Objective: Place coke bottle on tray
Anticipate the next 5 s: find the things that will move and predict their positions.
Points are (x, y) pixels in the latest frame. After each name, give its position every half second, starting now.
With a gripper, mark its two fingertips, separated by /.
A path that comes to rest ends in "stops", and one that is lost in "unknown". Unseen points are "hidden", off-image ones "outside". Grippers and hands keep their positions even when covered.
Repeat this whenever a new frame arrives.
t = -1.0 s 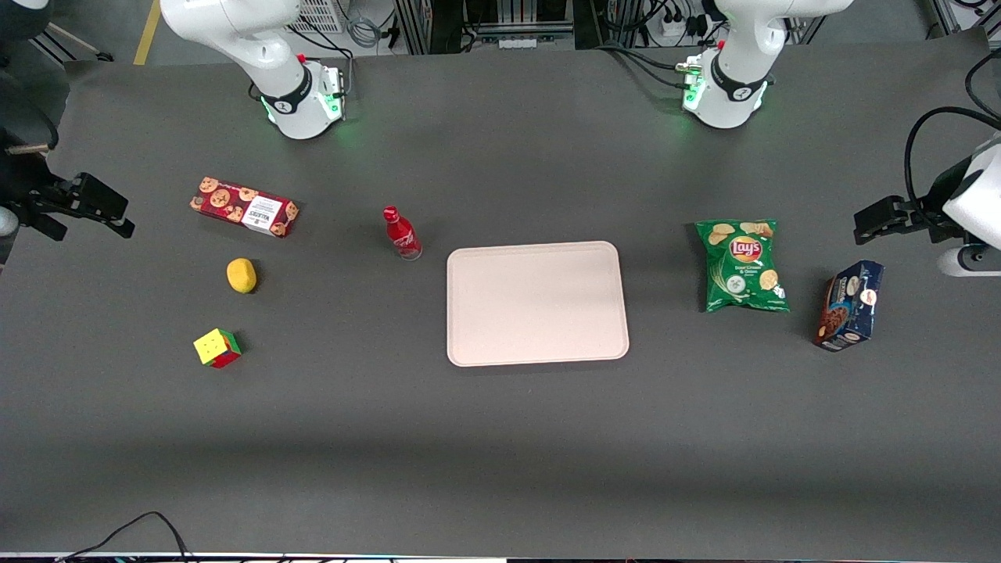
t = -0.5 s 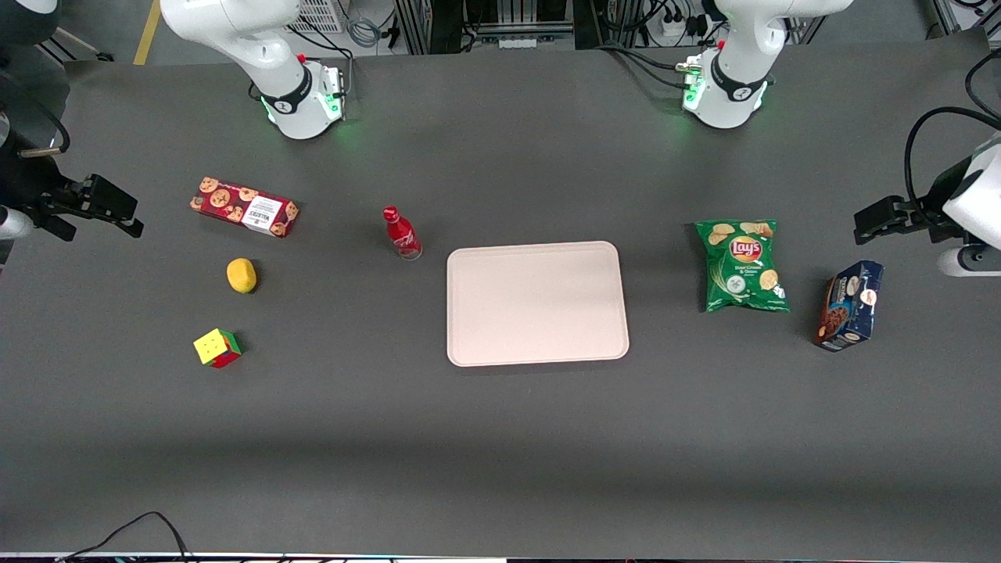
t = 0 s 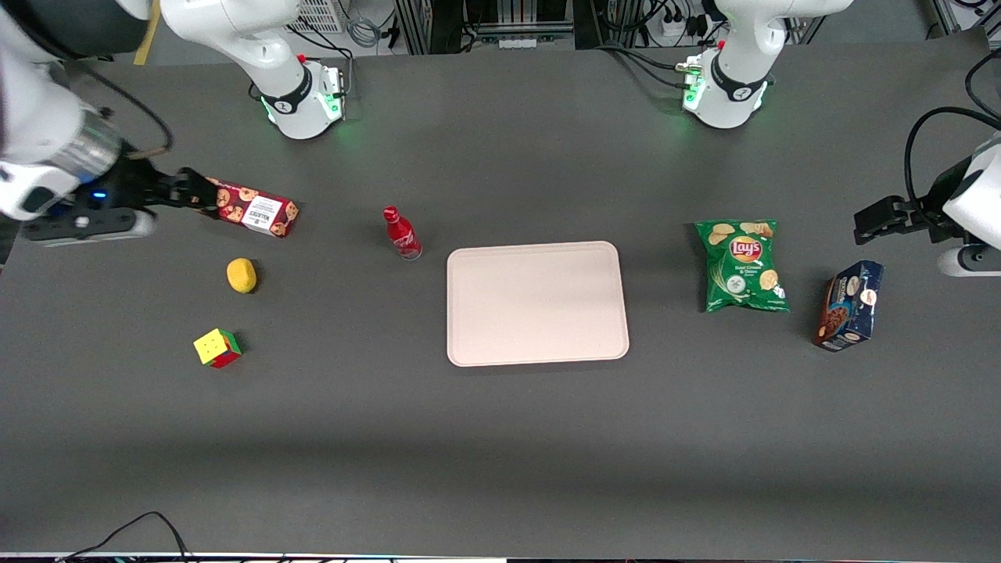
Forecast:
red coke bottle: (402, 233) (402, 233) (402, 233) (402, 233) (402, 233) (402, 232) (402, 237) (403, 250) (420, 269) (459, 295) (477, 302)
gripper: (157, 221)/(216, 214) (289, 218)/(340, 214) (354, 213)/(399, 208) (368, 219)/(411, 213) (375, 222)/(413, 217) (388, 222)/(404, 220) (381, 211)/(398, 209) (370, 211)/(390, 208) (417, 256)/(438, 256) (452, 282)/(471, 284) (464, 290)/(482, 291)

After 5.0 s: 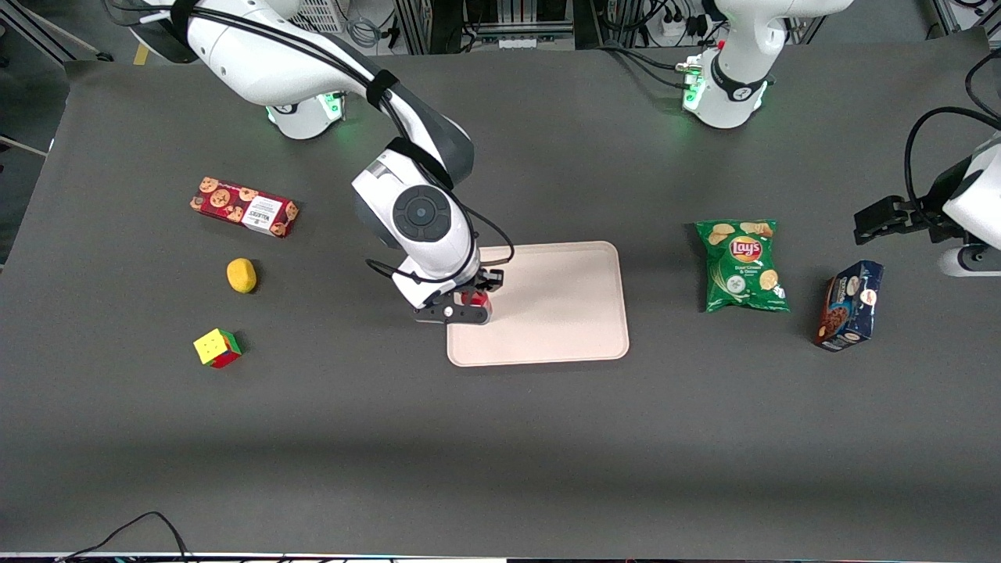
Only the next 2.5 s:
gripper: (464, 290)/(482, 291) (463, 294)/(480, 295) (453, 293)/(490, 295) (402, 281)/(452, 288) (254, 240)/(311, 238) (129, 231)/(185, 226)

